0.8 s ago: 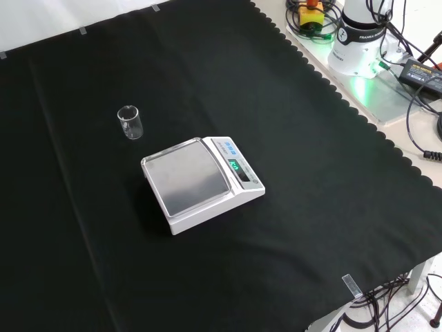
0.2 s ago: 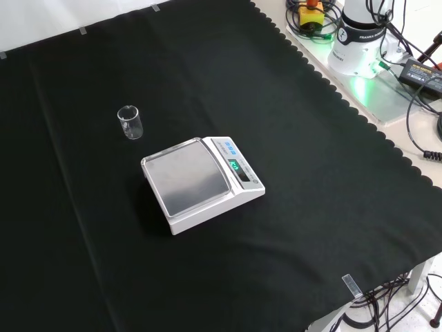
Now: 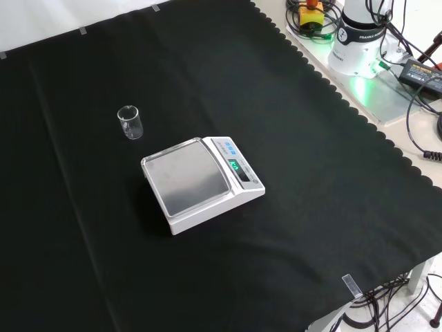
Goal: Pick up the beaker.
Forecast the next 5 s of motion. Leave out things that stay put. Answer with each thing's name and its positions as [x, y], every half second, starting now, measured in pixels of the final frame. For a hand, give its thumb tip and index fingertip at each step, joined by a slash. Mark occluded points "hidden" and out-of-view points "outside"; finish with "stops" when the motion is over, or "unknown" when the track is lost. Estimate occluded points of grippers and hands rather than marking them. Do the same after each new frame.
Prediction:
white five-fingered robot hand: outside outside [195, 12]/[140, 0] [178, 28]/[124, 17] [153, 56]/[98, 47] [142, 77]/[88, 69] [138, 92]/[87, 85] [137, 106]/[87, 100] [141, 116]/[92, 110] [144, 125]/[96, 121] [147, 129]/[100, 125]

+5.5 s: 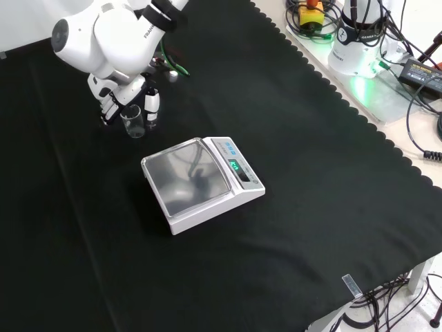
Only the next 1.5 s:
white five-fingered robot hand: [151, 127]/[106, 124] [149, 124]/[110, 122] [148, 120]/[114, 119] [147, 118]/[117, 117]

